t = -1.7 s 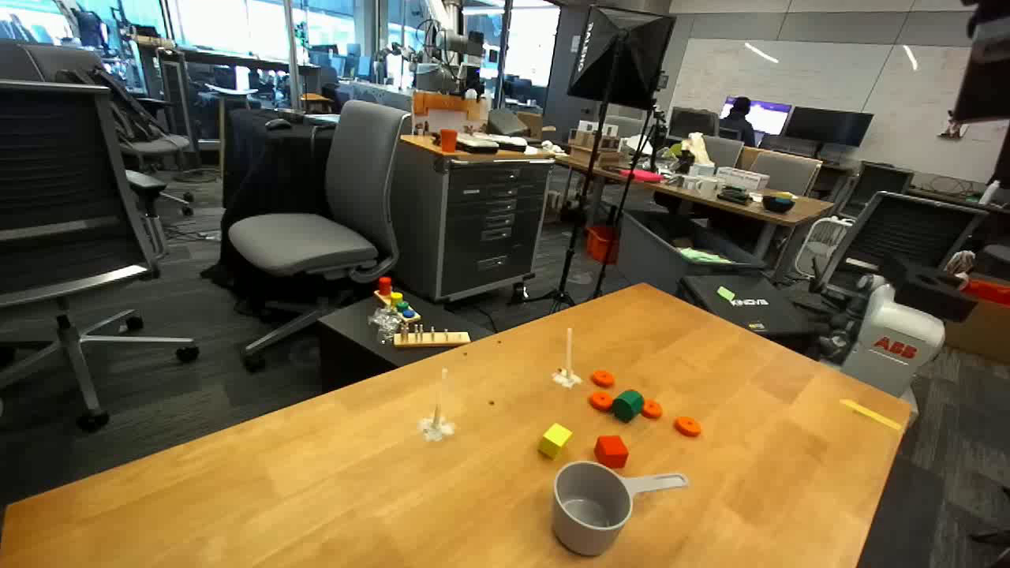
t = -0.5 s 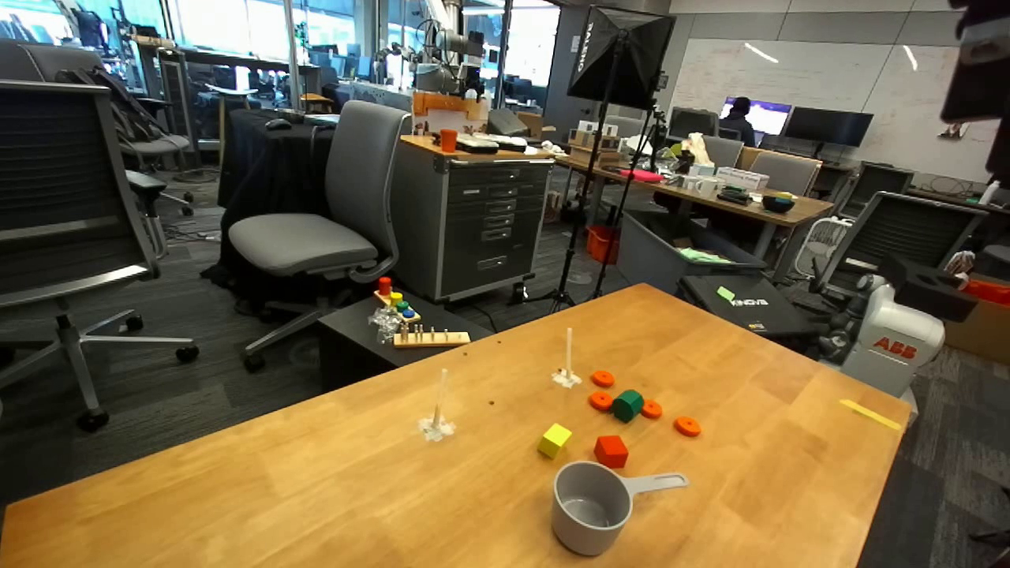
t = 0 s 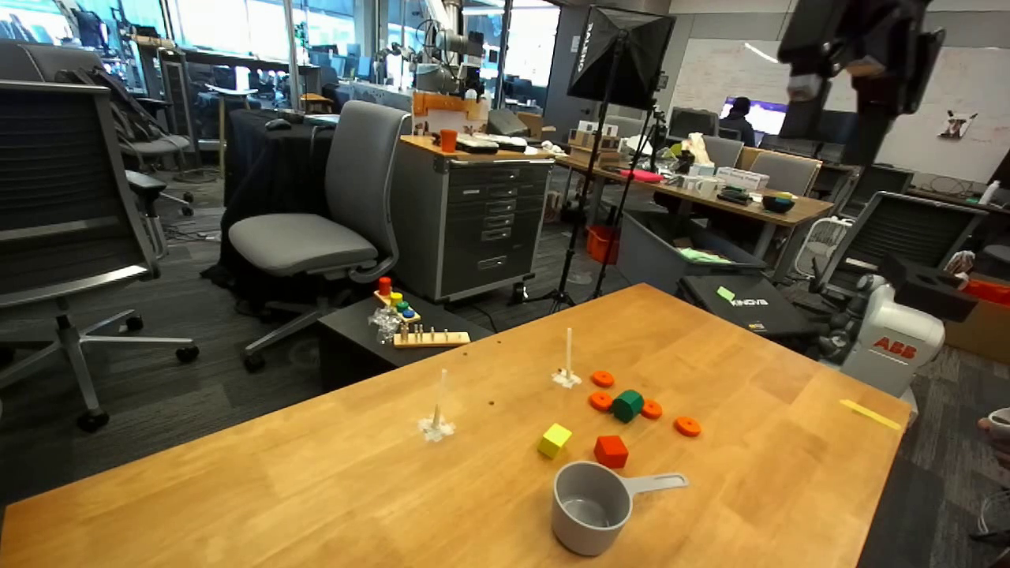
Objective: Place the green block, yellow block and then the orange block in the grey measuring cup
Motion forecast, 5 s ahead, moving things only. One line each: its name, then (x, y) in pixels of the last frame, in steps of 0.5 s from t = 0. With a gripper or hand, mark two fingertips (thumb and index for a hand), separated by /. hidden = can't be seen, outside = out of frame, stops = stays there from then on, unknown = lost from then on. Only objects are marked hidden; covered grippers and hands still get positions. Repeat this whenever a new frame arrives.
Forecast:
human hand: (1001, 418)/(980, 423) (978, 437)/(952, 444) outside (996, 409)/(967, 415) (979, 422)/(950, 424) (963, 436)/(933, 433) (963, 440)/(933, 440) (972, 462)/(943, 466) (980, 484)/(952, 490) (978, 498)/(951, 505) (993, 357)/(976, 371)
gripper: (853, 164)/(796, 141) (732, 209)/(673, 211) (719, 222)/(659, 226) (746, 264)/(699, 283) (726, 277)/(687, 303) (680, 288)/(639, 310) (663, 292)/(622, 314) (652, 312)/(611, 334) (652, 344)/(613, 369) (664, 354)/(626, 380) (665, 367)/(626, 394)

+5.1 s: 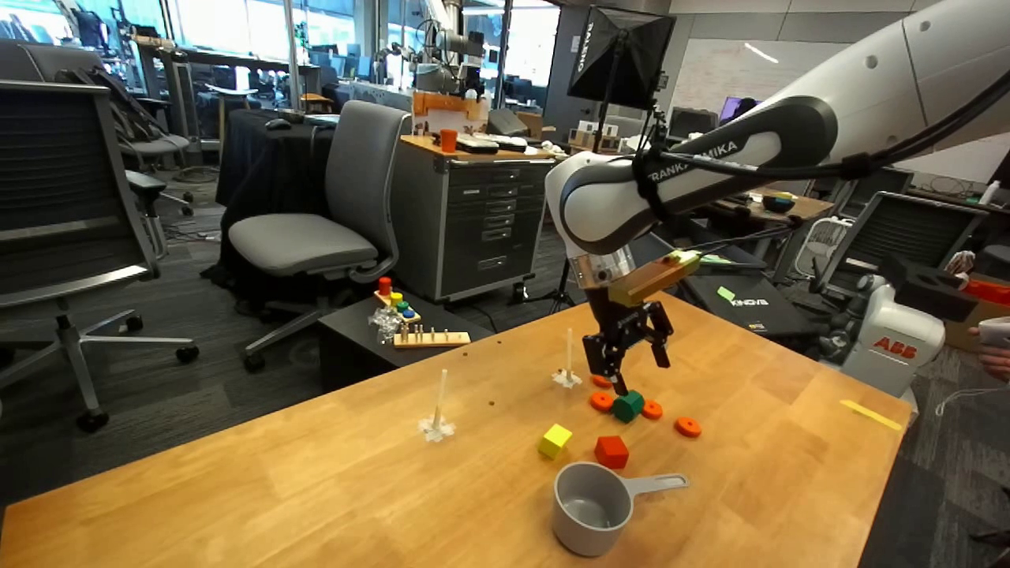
green block: (628, 405) (628, 405) (630, 408) (631, 411) (633, 413) (634, 414) (634, 413) (631, 411) (621, 410) (611, 409) (592, 416)
gripper: (665, 367)/(626, 394) (642, 370)/(605, 394) (622, 392)/(586, 416) (628, 388)/(591, 411) (665, 381)/(628, 405) (682, 405)/(646, 430) (673, 409)/(638, 435) (662, 399)/(630, 427) (645, 402)/(629, 417) (632, 408)/(616, 421) (589, 399)/(570, 412)

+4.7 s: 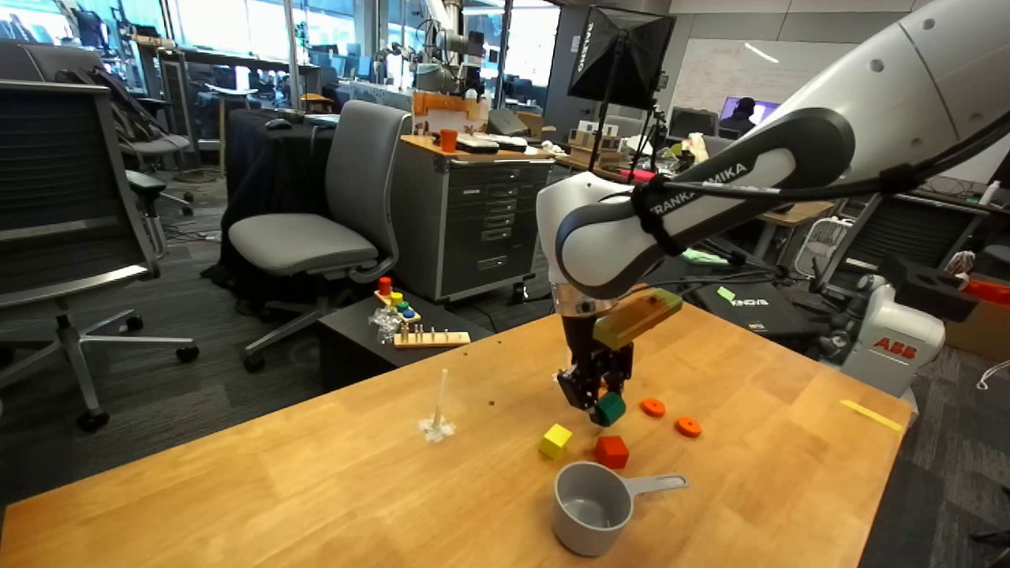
green block: (608, 409) (584, 419) (560, 429) (580, 453) (598, 478) (591, 499) stops
human hand: outside outside outside outside outside outside outside (1001, 305)/(990, 314) (989, 318)/(973, 322) stops
gripper: (618, 409)/(601, 423) (581, 396)/(561, 409) (566, 427)/(541, 438) (585, 479)/(557, 488) (620, 479)/(584, 489) (656, 450)/(603, 468) (668, 412)/(623, 436) (629, 389)/(585, 414) (597, 405)/(554, 430) (570, 408)/(525, 434) (579, 424)/(533, 453)

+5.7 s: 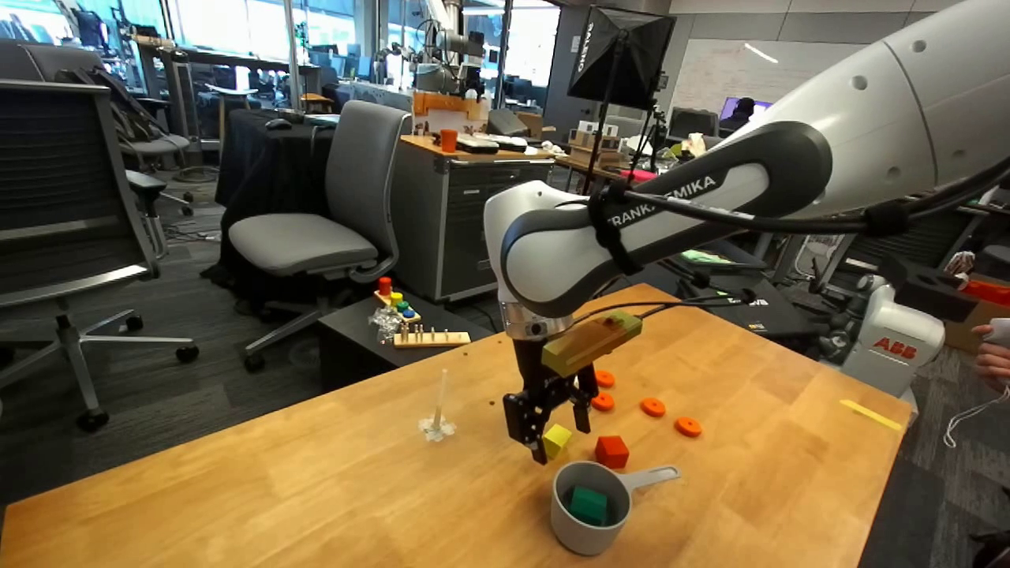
yellow block: (555, 440) (554, 438) (545, 421) (532, 402) (555, 427) (579, 451) (586, 487) (587, 508) stops
human hand: (989, 325)/(974, 330) (993, 316)/(978, 321) (1007, 284)/(997, 290) outside outside outside outside outside outside outside outside
gripper: (584, 431)/(544, 460) (570, 444)/(553, 457) (561, 431)/(543, 443) (536, 398)/(517, 410) (537, 410)/(515, 421) (581, 455)/(559, 468) (661, 489)/(625, 515) (682, 456)/(635, 486) (678, 427)/(625, 443) (669, 431)/(615, 441) (650, 438)/(598, 447)

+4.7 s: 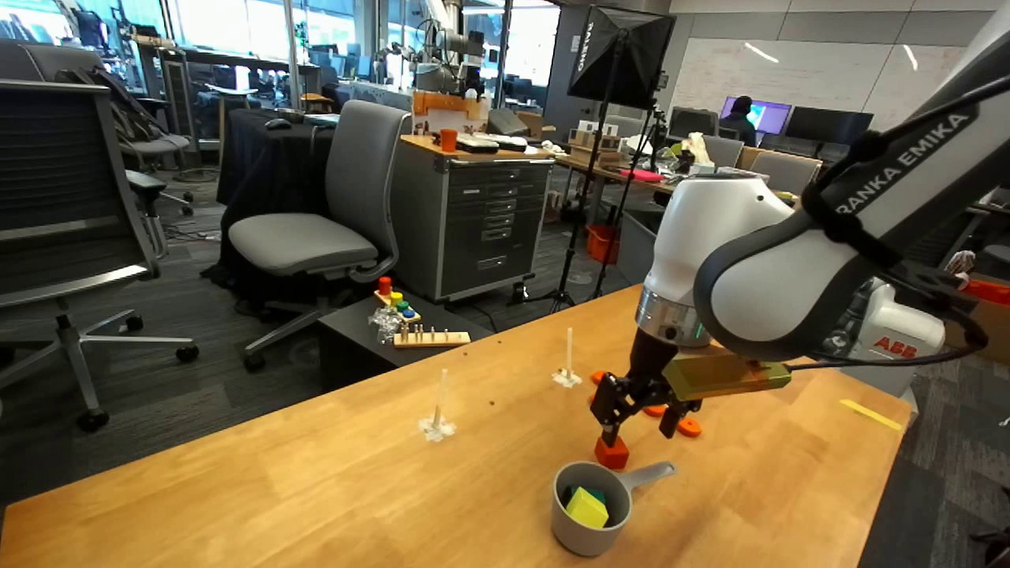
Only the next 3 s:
orange block: (611, 451) (610, 451) (601, 453) (584, 439) (567, 424) (569, 441) (572, 459)
gripper: (663, 435)/(609, 444) (637, 441)/(594, 448) (608, 449)/(586, 452) (593, 442)/(571, 444) (572, 421)/(549, 423) (564, 443)/(540, 446) (570, 457)/(545, 460)

